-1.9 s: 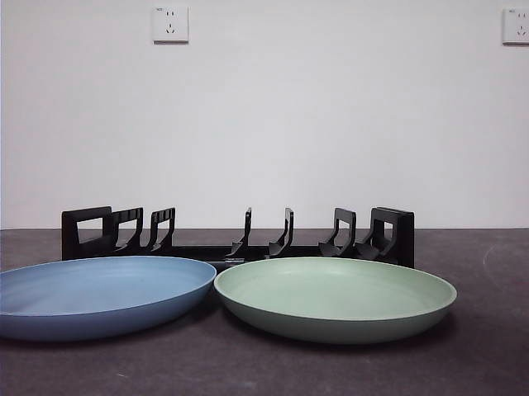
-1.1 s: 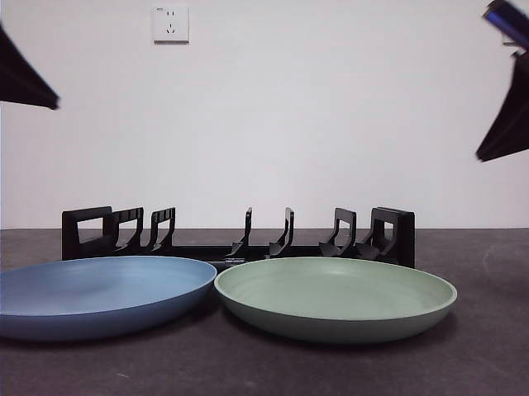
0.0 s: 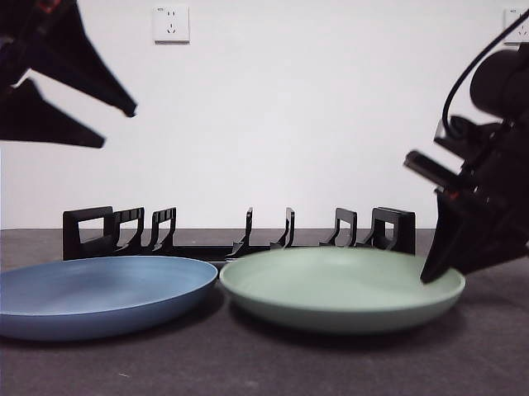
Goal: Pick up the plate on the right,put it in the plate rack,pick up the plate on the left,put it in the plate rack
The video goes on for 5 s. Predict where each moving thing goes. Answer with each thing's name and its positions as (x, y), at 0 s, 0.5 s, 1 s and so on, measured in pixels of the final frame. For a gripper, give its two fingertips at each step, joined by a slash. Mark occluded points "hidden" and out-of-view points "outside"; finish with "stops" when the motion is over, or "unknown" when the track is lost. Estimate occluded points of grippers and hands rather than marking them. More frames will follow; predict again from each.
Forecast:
green plate: (342, 290) (358, 211) (363, 203) (366, 206) (419, 74) (198, 106) (189, 112) (189, 100) (169, 88) (154, 133) (147, 174)
left gripper: (133, 112)/(103, 144) (281, 61)/(256, 72) (347, 249)/(330, 233) (381, 225)/(369, 203) outside (217, 91)/(207, 81) (247, 82)/(238, 73) (234, 51)/(224, 45) (192, 21)/(181, 19) (174, 67)/(164, 66) (170, 111)/(161, 109)
right gripper: (424, 280)/(438, 282) (443, 199)/(453, 204) (446, 190)/(458, 197) (452, 181)/(473, 195) (465, 75)/(494, 92) outside outside outside (503, 18)/(527, 37) (477, 22)/(505, 46) (471, 30)/(499, 53)

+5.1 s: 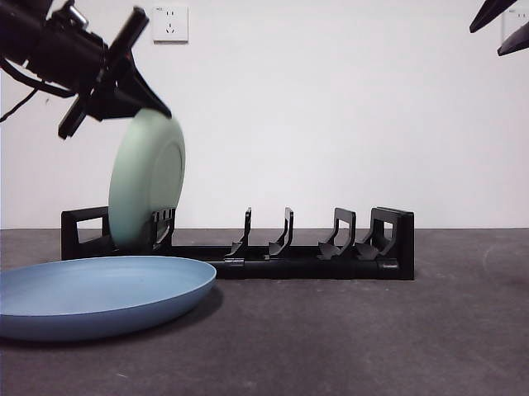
blue plate: (93, 297) (93, 297) (93, 297) (93, 297) (93, 297) (98, 296) (168, 226) (253, 137) (282, 106) (308, 132) (350, 104)
left gripper: (170, 116)/(161, 114) (185, 125)/(151, 140) outside outside outside outside outside (266, 101)/(283, 86) (299, 126)/(302, 99) (321, 151)/(316, 127) (400, 101)/(388, 82)
right gripper: (471, 31)/(498, 54) (453, 37)/(479, 61) (328, 100)/(354, 126) (239, 163)/(263, 184) (214, 242)/(229, 253) (215, 283)/(224, 286) (285, 219)/(293, 222) (363, 134)/(372, 138) (393, 102)/(403, 109) (398, 95)/(408, 100) outside

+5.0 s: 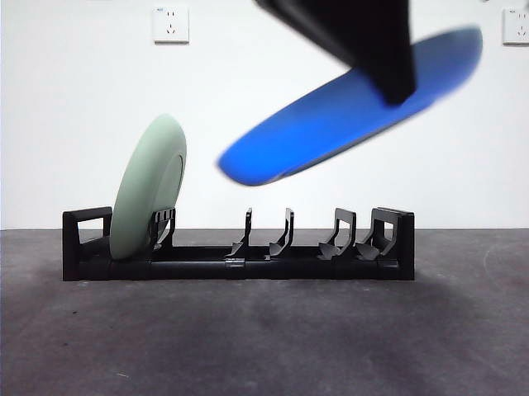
blue plate: (351, 106) (322, 70) (285, 152) (278, 189) (283, 191) stops
left gripper: (400, 101)/(388, 82) outside (303, 93)/(293, 94) (303, 146)/(293, 145) outside outside outside outside outside outside outside

